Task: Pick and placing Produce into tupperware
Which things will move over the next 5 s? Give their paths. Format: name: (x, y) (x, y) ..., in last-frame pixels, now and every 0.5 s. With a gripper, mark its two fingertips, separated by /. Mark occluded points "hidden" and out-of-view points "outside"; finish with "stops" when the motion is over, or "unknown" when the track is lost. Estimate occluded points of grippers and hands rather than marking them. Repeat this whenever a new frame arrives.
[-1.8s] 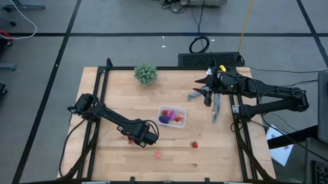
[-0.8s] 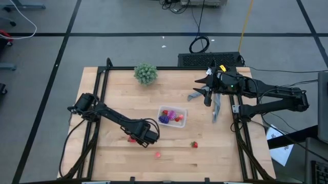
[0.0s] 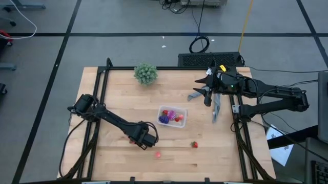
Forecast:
large red toy fruit: (133, 140) hidden hidden hidden hidden hidden (169, 111) (175, 109) (178, 112) (179, 115) (180, 116)
robot's left gripper: (131, 134)/(138, 140) (131, 136)/(137, 142) (131, 135)/(137, 141) (132, 136)/(137, 141) (135, 131)/(140, 136) (151, 121)/(156, 127) (169, 110)/(172, 117) (178, 103)/(180, 111) (176, 111)/(178, 118) (179, 111)/(181, 119) (178, 113)/(181, 120)
robot's right gripper: (193, 88)/(195, 82) (193, 87)/(195, 80) (193, 87)/(195, 81) (193, 87)/(195, 81) (193, 87)/(195, 81) (193, 87)/(195, 81) (193, 85)/(195, 78) (197, 79)/(200, 72) (204, 74)/(207, 67) stops

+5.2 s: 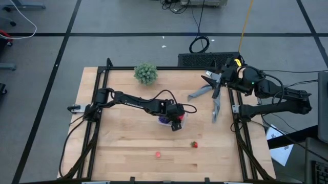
robot's left gripper: (178, 113)/(180, 120) (178, 113)/(181, 120) (179, 114)/(180, 121) (179, 114)/(180, 121) (179, 114)/(180, 121) (178, 113)/(181, 122) (181, 107)/(182, 118) (151, 104)/(154, 115) (134, 111)/(138, 121) (130, 111)/(136, 120) (133, 113)/(138, 123)
robot's right gripper: (202, 75)/(205, 69) (202, 75)/(205, 69) (202, 75)/(205, 69) (201, 77)/(204, 70) (201, 77)/(204, 70) (201, 77)/(204, 70) (201, 77)/(204, 71) (202, 83)/(204, 78) (196, 127)/(194, 121) (194, 141)/(193, 135) (201, 141)/(202, 137)

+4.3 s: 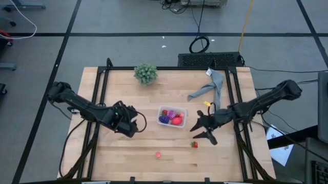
robot's right gripper: (193, 138)/(191, 132) (200, 142)/(201, 137) (200, 141)/(200, 136) (196, 141)/(195, 136) (192, 147)/(190, 141) (188, 145)/(186, 138) (187, 137)/(186, 131) (195, 145)/(195, 139) (199, 149)/(200, 144) stops

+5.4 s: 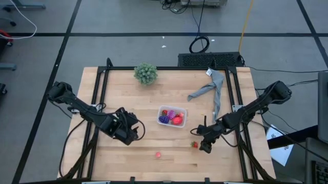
robot's right gripper: (200, 149)/(202, 144) (197, 150)/(199, 145) (196, 150)/(198, 145) (196, 148)/(198, 142) (199, 140)/(201, 132) (196, 144)/(198, 136) (195, 144)/(197, 136) (195, 147)/(197, 139) (195, 149)/(197, 141) (194, 148)/(196, 140) (193, 147)/(195, 139)

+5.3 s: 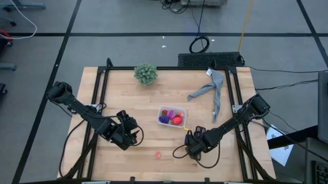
strawberry with green top: hidden hidden hidden hidden hidden (173, 125) (167, 114) (169, 116) (172, 117) stops
robot's right gripper: (193, 147)/(194, 139) (192, 147)/(194, 140) (193, 146)/(194, 140) (194, 145)/(195, 141) (190, 142)/(191, 137) (171, 127)/(171, 122) (165, 117)/(166, 112) (168, 118)/(169, 114) stops

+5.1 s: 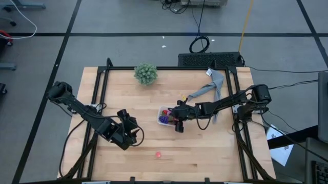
small pink toy fruit: (158, 154) (158, 154) (158, 154) (158, 154) (158, 154) (158, 154) (158, 154) (159, 153) (161, 150) (163, 147) (166, 145)
robot's left gripper: (136, 118)/(139, 129) (136, 118)/(139, 129) (137, 119)/(140, 129) (145, 124)/(148, 135) (153, 138)/(156, 149) (158, 141)/(161, 152) (159, 140)/(162, 151) (156, 145)/(160, 155) (153, 146)/(157, 156) (154, 147)/(158, 157) (157, 142)/(160, 153)
robot's right gripper: (169, 121)/(169, 115) (167, 121)/(168, 114) (166, 122)/(166, 115) (171, 132)/(170, 123) (175, 138)/(173, 129) stops

